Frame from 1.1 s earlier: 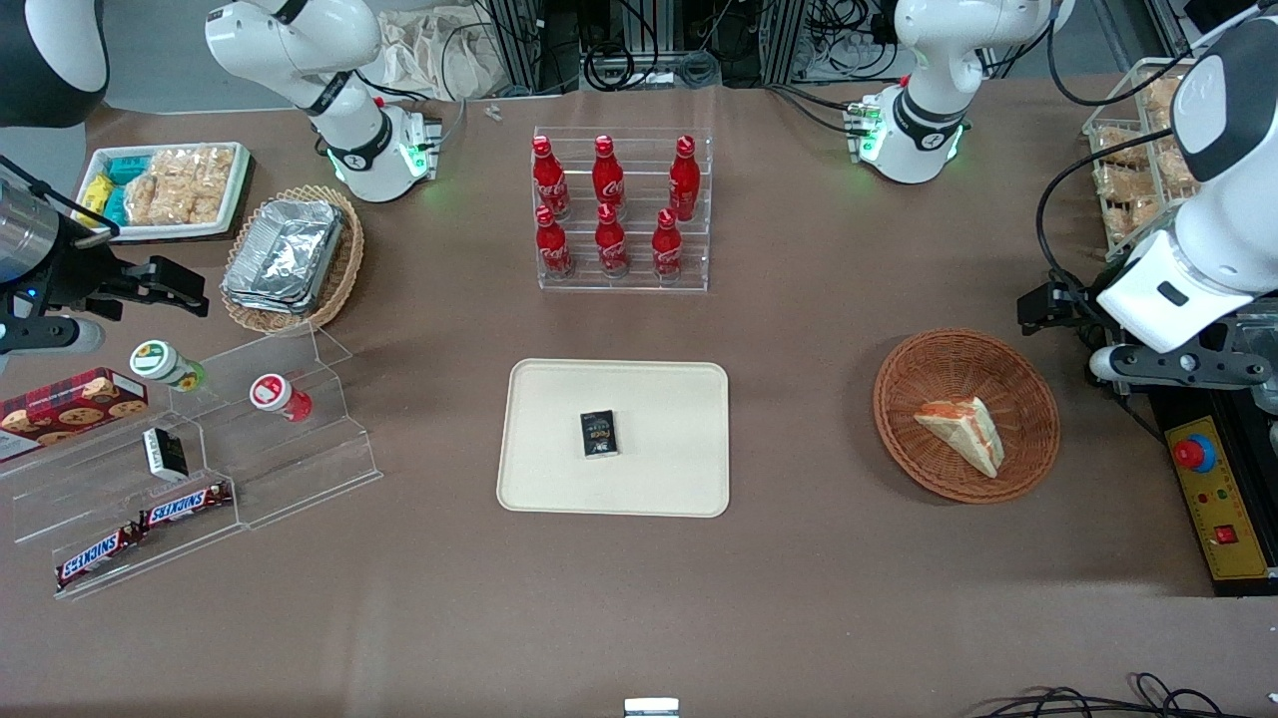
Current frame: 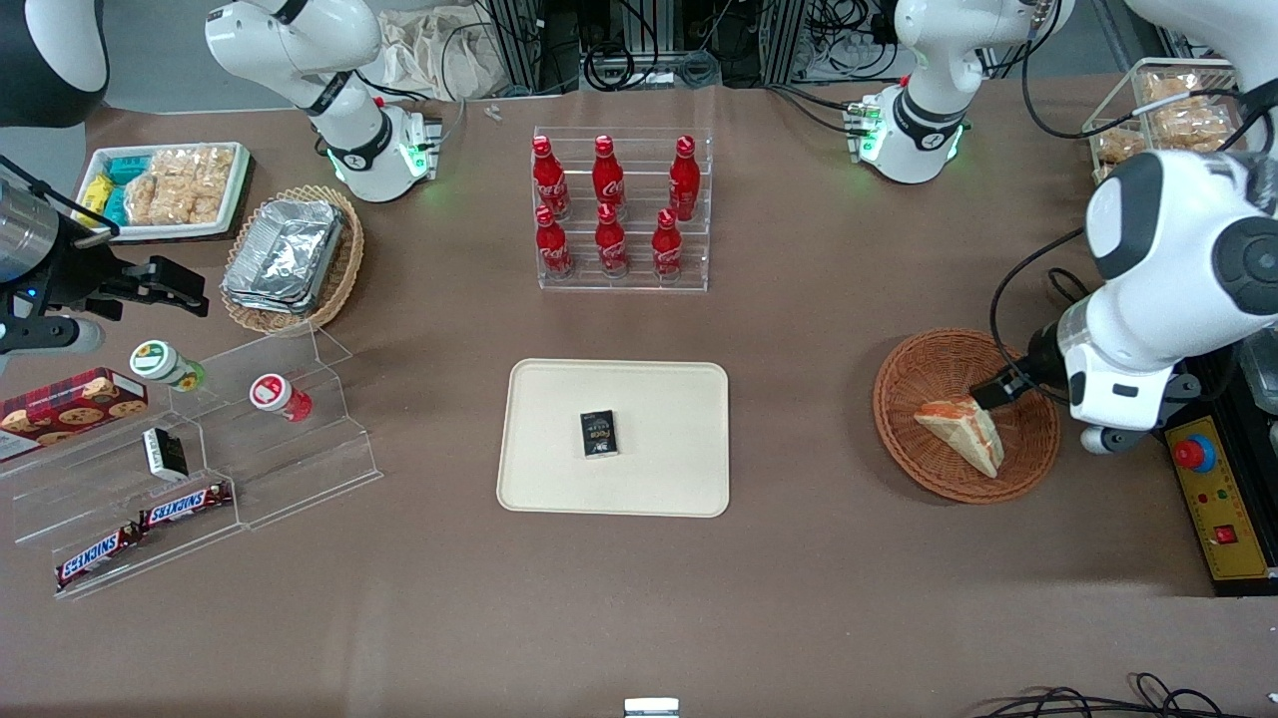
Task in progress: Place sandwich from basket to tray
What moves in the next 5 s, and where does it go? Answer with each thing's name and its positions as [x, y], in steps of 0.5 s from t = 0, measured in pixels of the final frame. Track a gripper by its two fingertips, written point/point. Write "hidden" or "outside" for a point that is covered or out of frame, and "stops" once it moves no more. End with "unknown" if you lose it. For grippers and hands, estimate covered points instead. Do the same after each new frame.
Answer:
triangular wrapped sandwich: [965, 433] [965, 433] [965, 433] [965, 433] [969, 436] [936, 441] [847, 441] [758, 441] [702, 453] stops
gripper: [984, 403]/[1035, 367] [968, 430]/[1005, 389] [973, 439]/[1005, 396] [960, 436]/[991, 394] [961, 436]/[981, 407] [984, 443]/[994, 428] [949, 422]/[960, 413] [750, 407]/[763, 404] [695, 442]/[706, 441] [691, 447]/[706, 446] [677, 455]/[730, 448]

